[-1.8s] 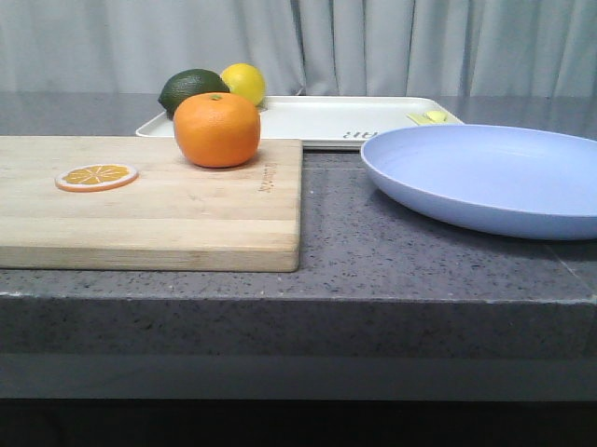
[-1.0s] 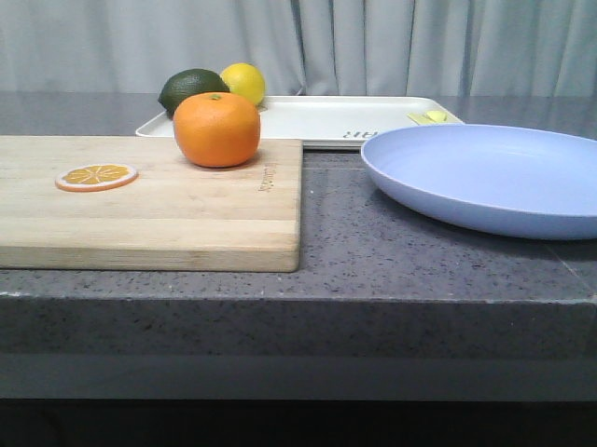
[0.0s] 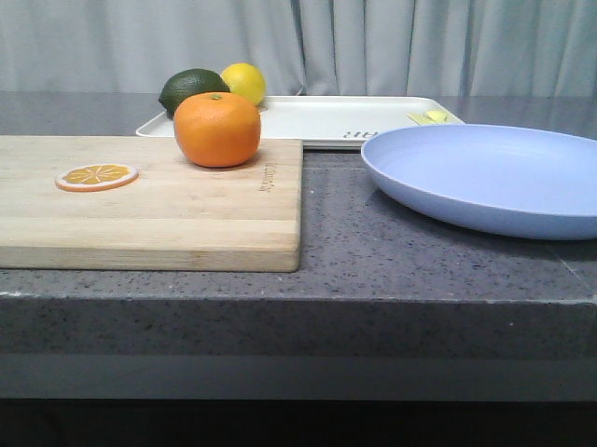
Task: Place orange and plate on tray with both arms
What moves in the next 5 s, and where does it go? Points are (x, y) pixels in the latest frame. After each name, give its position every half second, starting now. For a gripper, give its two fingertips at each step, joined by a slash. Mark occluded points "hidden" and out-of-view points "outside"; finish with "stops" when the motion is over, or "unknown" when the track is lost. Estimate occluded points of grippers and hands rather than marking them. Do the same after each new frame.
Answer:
whole orange: (216, 129) (216, 129) (216, 129) (216, 129) (216, 129) (216, 129) (214, 129) (284, 89) (417, 81) (472, 106) (472, 130)
left gripper: outside outside outside outside (149, 69)/(245, 75) (169, 102)/(261, 112) (182, 125)/(265, 139) (252, 89)/(338, 100) (381, 84)/(477, 94) (433, 107)/(532, 120) (432, 127)/(532, 144)

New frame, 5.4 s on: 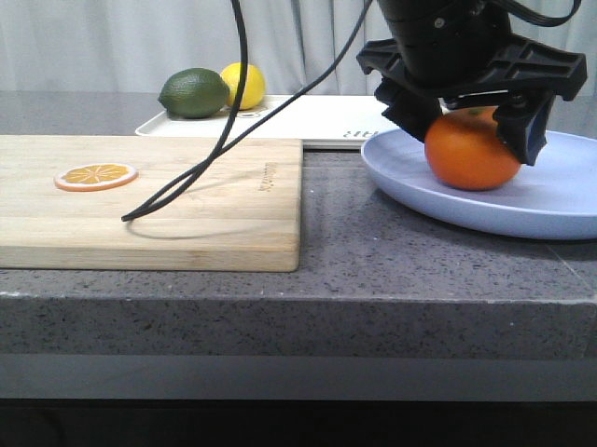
left gripper: (432, 142)/(532, 162) (426, 110)/(540, 128) outside outside outside outside outside outside outside outside outside

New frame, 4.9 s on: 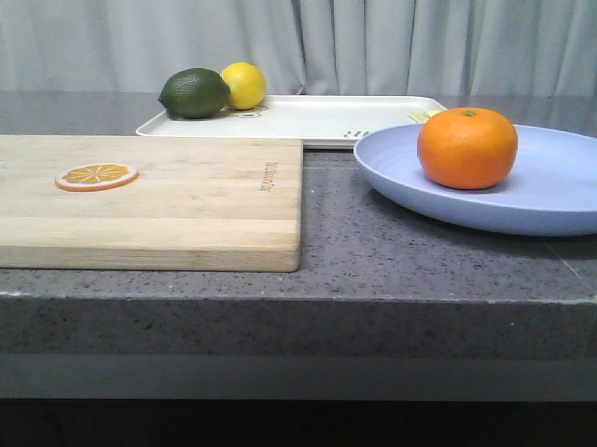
whole orange: (467, 148) (469, 148) (401, 92) (326, 60) (311, 70) (312, 92) (311, 95) stops
light blue plate: (508, 178) (511, 178) (442, 122) (352, 84) (332, 90) (330, 109) stops
right gripper: outside outside (557, 127)/(572, 144) (449, 84)/(460, 98) (418, 92)/(426, 105) (408, 113)/(414, 126) (395, 106)/(419, 127) outside outside outside outside

